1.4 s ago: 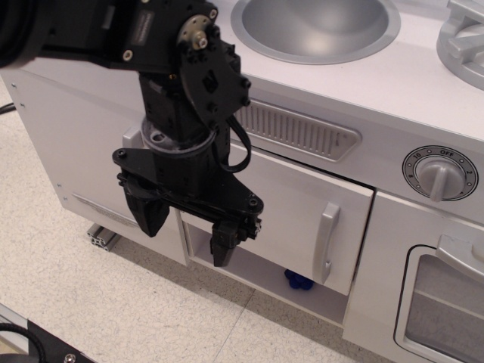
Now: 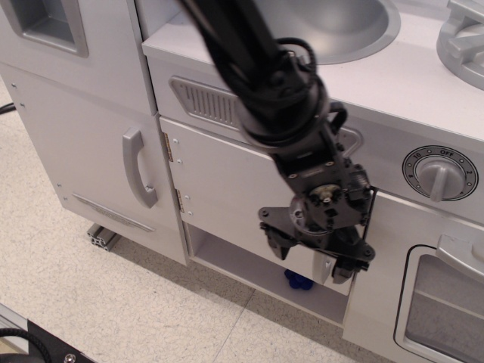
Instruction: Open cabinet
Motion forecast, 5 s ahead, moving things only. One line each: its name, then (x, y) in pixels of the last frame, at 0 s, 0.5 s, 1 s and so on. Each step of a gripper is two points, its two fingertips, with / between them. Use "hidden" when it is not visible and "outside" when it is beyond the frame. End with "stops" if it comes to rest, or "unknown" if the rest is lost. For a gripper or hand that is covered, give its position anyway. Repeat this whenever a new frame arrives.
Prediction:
white cabinet door: (266, 205) (266, 205) (266, 205) (258, 219) (247, 231) (249, 228) (249, 228) (248, 230) (217, 240) (180, 252) (112, 255)
black robot gripper: (282, 259)/(338, 284) (303, 254)/(347, 272) (309, 253)/(328, 261) (286, 276)/(302, 284) (254, 296)/(270, 306) (251, 233)/(298, 251) (298, 200)/(356, 222) (295, 222)/(353, 246) (250, 224)/(304, 249) (194, 221)/(243, 247) (149, 215)/(197, 237)

